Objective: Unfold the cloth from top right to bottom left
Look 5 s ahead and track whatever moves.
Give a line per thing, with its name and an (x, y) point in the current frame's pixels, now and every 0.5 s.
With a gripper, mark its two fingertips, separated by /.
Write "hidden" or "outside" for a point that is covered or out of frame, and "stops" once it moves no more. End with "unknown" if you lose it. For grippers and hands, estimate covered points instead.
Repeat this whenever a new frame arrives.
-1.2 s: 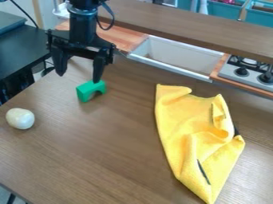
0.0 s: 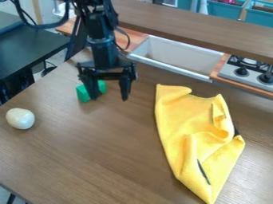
yellow cloth: (197, 137) (197, 137) (197, 137) (197, 137) (197, 137) (197, 137) (197, 137) (197, 138) (196, 138) (193, 137) (187, 135)
black robot gripper: (94, 99)/(125, 100) (131, 103)/(162, 101) (163, 108)/(195, 105) (187, 112)/(219, 109) (196, 114)/(223, 112) (201, 116)/(219, 115) (206, 118)/(216, 118) (193, 111)/(199, 111) (169, 98)/(175, 98) (143, 90)/(149, 89) (125, 83)/(131, 82)

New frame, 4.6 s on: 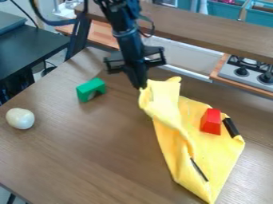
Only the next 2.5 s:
yellow cloth: (192, 136) (186, 135) (178, 135) (170, 136) (162, 137) (155, 138)
black robot gripper: (138, 89)/(144, 88) (122, 81)/(128, 80) (106, 82)/(112, 81) (91, 94)/(97, 94) (76, 106)/(82, 107) (64, 116)/(70, 118)

